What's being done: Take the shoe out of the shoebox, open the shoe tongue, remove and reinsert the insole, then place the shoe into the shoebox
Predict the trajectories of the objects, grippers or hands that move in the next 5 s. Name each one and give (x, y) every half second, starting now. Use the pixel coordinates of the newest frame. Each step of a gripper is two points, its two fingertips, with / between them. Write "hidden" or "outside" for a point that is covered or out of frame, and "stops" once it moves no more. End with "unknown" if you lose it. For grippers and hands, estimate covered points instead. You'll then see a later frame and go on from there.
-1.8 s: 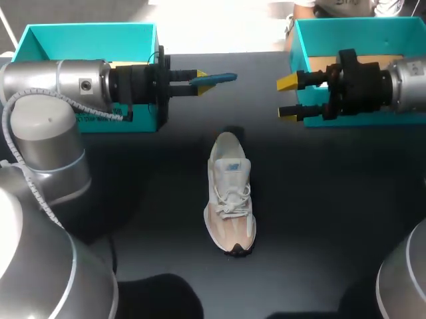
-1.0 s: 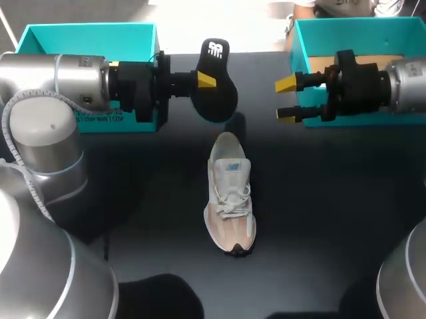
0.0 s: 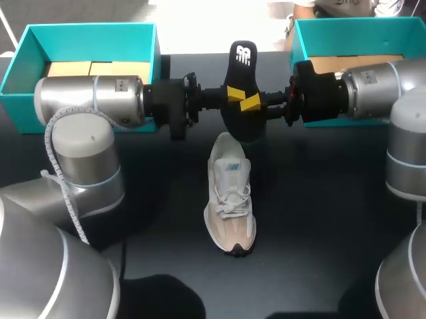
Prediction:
black insole: (243, 92) (246, 92) (246, 87) (244, 80) (244, 80) (232, 82) (228, 86) (226, 106) (229, 117) (229, 123) (228, 135)
robot's left gripper: (244, 100)/(244, 102) (247, 101)/(247, 103) (231, 85)/(230, 107) (205, 93)/(200, 132) (207, 101)/(198, 139) (199, 133)/(190, 168) (196, 147)/(189, 181) (200, 144)/(196, 178) (204, 142)/(201, 175) stops
robot's right gripper: (241, 111)/(241, 118) (236, 114)/(236, 115) (237, 111)/(237, 112) (232, 106)/(232, 107) (232, 105)/(232, 105) (223, 114)/(223, 114) (218, 118)/(218, 117) (217, 134)/(217, 134) (220, 145)/(220, 145) (220, 149)/(220, 149) (221, 164)/(221, 164)

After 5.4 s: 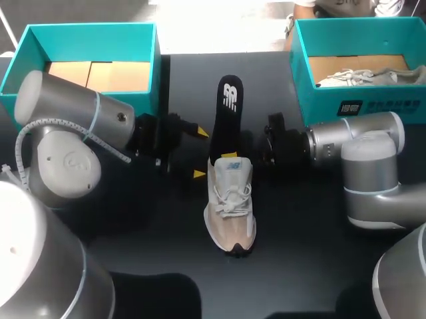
black insole: (228, 137) (228, 141) (230, 149) (229, 158) (228, 160) (228, 166) (228, 172) (228, 179) (228, 184) (230, 187) (231, 192)
robot's right gripper: (222, 162)/(222, 160) (224, 152)/(224, 149) (228, 167)/(228, 166) (228, 167)/(228, 165) (228, 156)/(228, 155) (228, 172)/(228, 172) (223, 157)/(223, 154) (223, 171)/(223, 171) (221, 166)/(221, 163) (223, 167)/(223, 167) (221, 170)/(222, 166)

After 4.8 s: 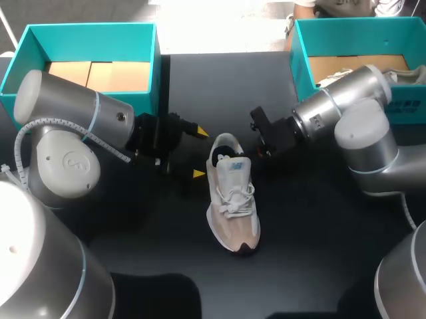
robot's left gripper: (205, 142)/(202, 175) (205, 142)/(202, 175) (205, 142)/(202, 175) (202, 141)/(198, 174) (170, 121)/(163, 155) (154, 113)/(145, 147) (145, 107)/(137, 143) stops
robot's right gripper: (223, 173)/(223, 172) (218, 156)/(219, 151) (224, 133)/(227, 127) (232, 138)/(232, 137) (235, 142)/(235, 142) (230, 148)/(230, 148) (230, 155)/(230, 155) (233, 156)/(233, 156) (228, 166)/(228, 166) (230, 172)/(230, 172) (230, 158)/(230, 158)

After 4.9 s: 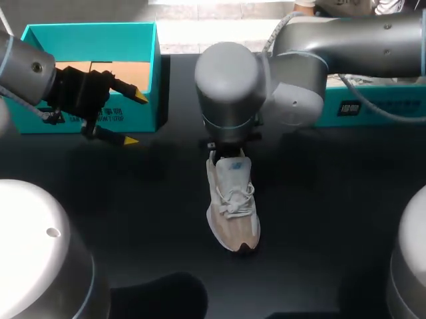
robot's right gripper: (230, 157)/(230, 157) (226, 165)/(226, 165) (227, 166)/(227, 166) (230, 167)/(230, 167) (225, 176)/(234, 175) (211, 178)/(245, 174) (213, 173)/(248, 171) (214, 155)/(250, 153) (226, 168)/(242, 167) (230, 173)/(239, 173) (221, 155)/(234, 151)

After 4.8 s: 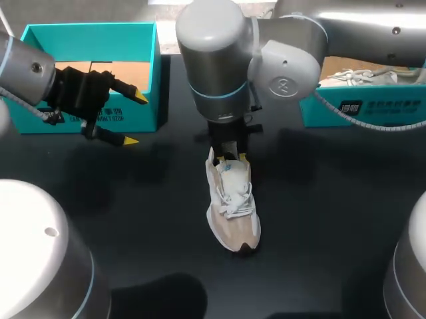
white and beige sneaker: (232, 195) (232, 195) (232, 195) (232, 195) (232, 195) (232, 195) (232, 195) (233, 192) (241, 174) (253, 146) (265, 118)
robot's right gripper: (226, 163)/(238, 161) (216, 153)/(241, 138) (227, 149)/(248, 122) (229, 154)/(234, 122) (227, 158)/(223, 127) (228, 155)/(225, 135) (226, 154)/(224, 139) (228, 149)/(227, 145) (226, 130)/(226, 126) (247, 73)/(246, 69) (256, 60)/(255, 55)

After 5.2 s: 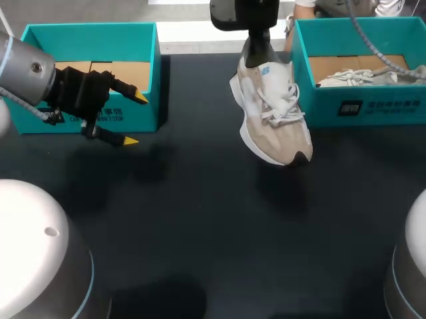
white and beige sneaker: (270, 106) (314, 71) (348, 42) (356, 39) (404, 32) (395, 28) (386, 24) (370, 16) (362, 10) (362, 15) (365, 27)
robot's right gripper: (257, 59)/(256, 55) (296, 28)/(295, 24) (328, 9)/(327, 5) (331, 8)/(330, 5) outside outside outside outside outside (415, 3)/(420, 2) (419, 20)/(424, 19)

